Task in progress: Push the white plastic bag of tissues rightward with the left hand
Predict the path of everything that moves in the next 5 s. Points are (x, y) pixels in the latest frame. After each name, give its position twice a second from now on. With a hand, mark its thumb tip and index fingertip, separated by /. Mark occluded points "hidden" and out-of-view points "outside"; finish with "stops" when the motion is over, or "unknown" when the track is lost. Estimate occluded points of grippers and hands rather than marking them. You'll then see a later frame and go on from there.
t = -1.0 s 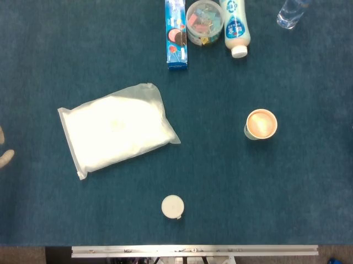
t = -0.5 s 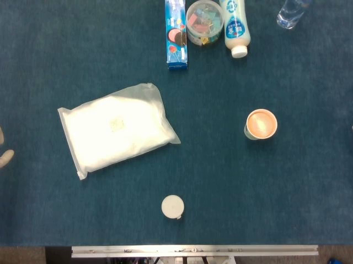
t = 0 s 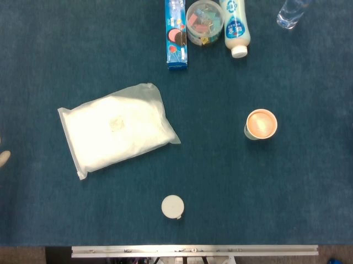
white plastic bag of tissues: (117, 129) (117, 129) (117, 129) (117, 129) (117, 129) (117, 129) (117, 129) (117, 129) (119, 131) (123, 132) (124, 133)
left robot hand: (8, 152)/(0, 143) (4, 153)/(0, 143) (8, 147)/(6, 137) (16, 147)/(16, 135) (17, 144)/(31, 134) (45, 148)/(62, 136) (70, 147)/(86, 132) (79, 152)/(96, 134) (89, 160)/(105, 145) (95, 161)/(112, 147) (88, 161)/(105, 146)

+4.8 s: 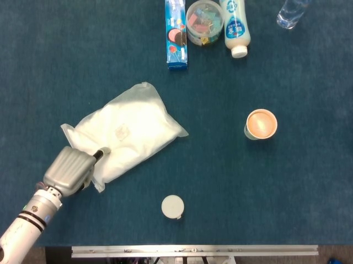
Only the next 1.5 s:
left robot hand: (93, 164)/(109, 151) (81, 156)/(99, 140) (76, 163)/(92, 148) (82, 147)/(102, 128)

